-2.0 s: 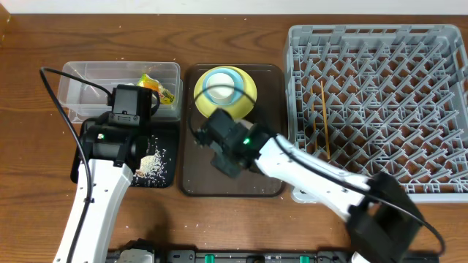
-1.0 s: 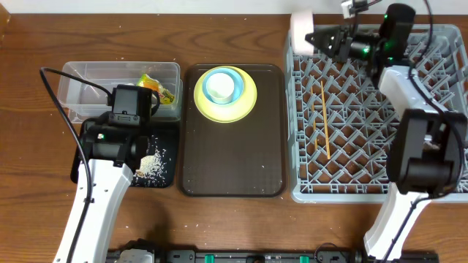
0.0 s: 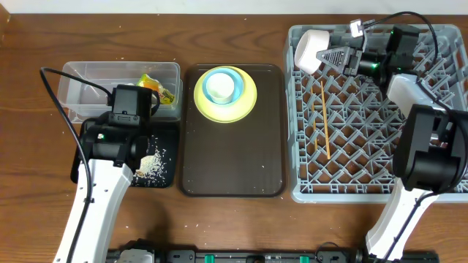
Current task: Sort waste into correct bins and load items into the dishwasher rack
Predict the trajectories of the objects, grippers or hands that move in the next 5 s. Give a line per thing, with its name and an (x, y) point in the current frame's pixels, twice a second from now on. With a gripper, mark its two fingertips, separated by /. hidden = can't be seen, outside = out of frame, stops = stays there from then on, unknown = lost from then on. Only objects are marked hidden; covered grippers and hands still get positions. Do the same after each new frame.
pink bowl: (312, 50) (315, 68) (316, 75) hidden (316, 75) stops
light blue bowl: (223, 87) (223, 87) (223, 87) (223, 87) (223, 87) (223, 87) (223, 87) (224, 92) (227, 99) (228, 103) (228, 103)
yellow plate: (225, 94) (225, 94) (225, 94) (225, 94) (225, 94) (225, 94) (225, 94) (227, 99) (229, 108) stops
robot's right gripper: (318, 54)/(318, 54) (343, 48)/(344, 50) (355, 50)/(361, 55) (282, 72)/(294, 67) (219, 92)/(232, 81) (206, 110)/(215, 99) (210, 130)/(219, 118) (218, 132)/(222, 127) (227, 145)/(234, 137) (210, 128)/(221, 115) (209, 121)/(217, 112)

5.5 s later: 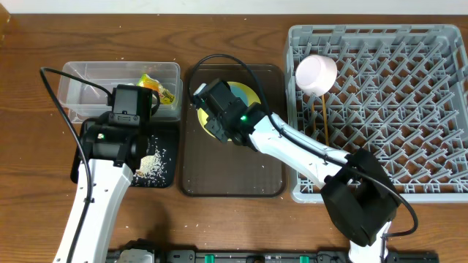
white cup: hidden hidden hidden (280, 73) (292, 101) (288, 102) (305, 101) (311, 104) (311, 109) (311, 114) hidden
robot's right gripper: (216, 119)/(221, 113) (227, 113)/(230, 110) (227, 109)/(227, 109) (281, 75)/(281, 75) (294, 98)/(294, 98) (291, 110)/(291, 110) (308, 117)/(308, 117) (313, 125)/(315, 125) (336, 111)/(341, 110) (327, 110)/(338, 107) (271, 113)/(285, 103)

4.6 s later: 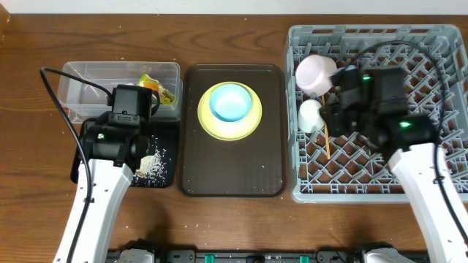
light blue bowl: (230, 102) (230, 102) (230, 102) (230, 102) (230, 102) (230, 102) hidden hidden (292, 96) (316, 92) (347, 89)
robot's right gripper: (317, 111)/(329, 108) (267, 112)/(281, 103) (234, 95)/(247, 85) (219, 112)/(227, 103) (219, 116)/(225, 109) (216, 118)/(222, 111) (222, 120)/(223, 119) (219, 119)/(219, 119) (268, 87)/(268, 87) (322, 82)/(322, 82) (357, 88)/(357, 88)

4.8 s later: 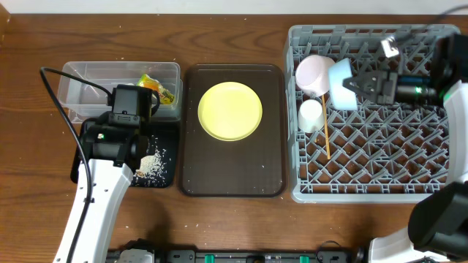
light blue bowl: (342, 85) (355, 96) (350, 104) (353, 82) (351, 77) (352, 86) (356, 91) stops
robot's right gripper: (346, 83)/(346, 83) (360, 95)/(360, 95) (356, 100)/(356, 100) (367, 74)/(367, 74) (352, 81)/(352, 81) (378, 83)/(377, 84) (413, 61)/(412, 61) (398, 33)/(393, 39) (292, 26)/(294, 34) (223, 89)/(235, 83) (245, 96)/(255, 91)

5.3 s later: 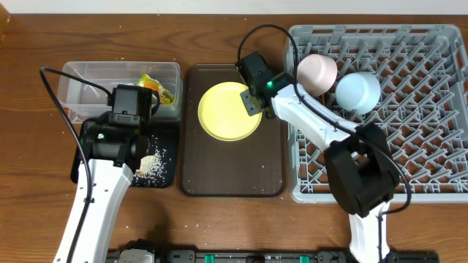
yellow plate: (230, 111) (234, 109) (244, 103) (311, 87) (350, 94) (352, 98) (357, 96) (352, 107) (358, 147) (362, 167) (363, 171)
robot's right gripper: (255, 101)/(264, 97) (258, 112)/(260, 112) (257, 104)/(257, 104) (363, 72)/(363, 72) (397, 80)/(397, 80) (386, 80)/(386, 80) (388, 71)/(388, 71) (367, 82)/(369, 81) (348, 90)/(372, 78) (346, 89)/(368, 80) (354, 95)/(382, 92)

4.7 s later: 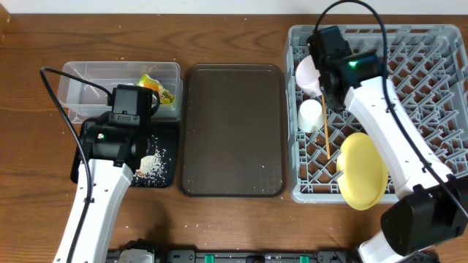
yellow plate: (363, 171) (363, 171) (362, 169) (359, 150) (356, 130) stops
robot's right gripper: (344, 93)/(367, 85) (370, 112)/(399, 112) (365, 159)/(394, 164) (377, 154)/(379, 155) (373, 125)/(376, 125) (359, 100)/(382, 100) (357, 101)/(382, 102) (347, 74)/(375, 72) (307, 76)/(339, 67) (306, 77)/(338, 68) (314, 74)/(350, 62)

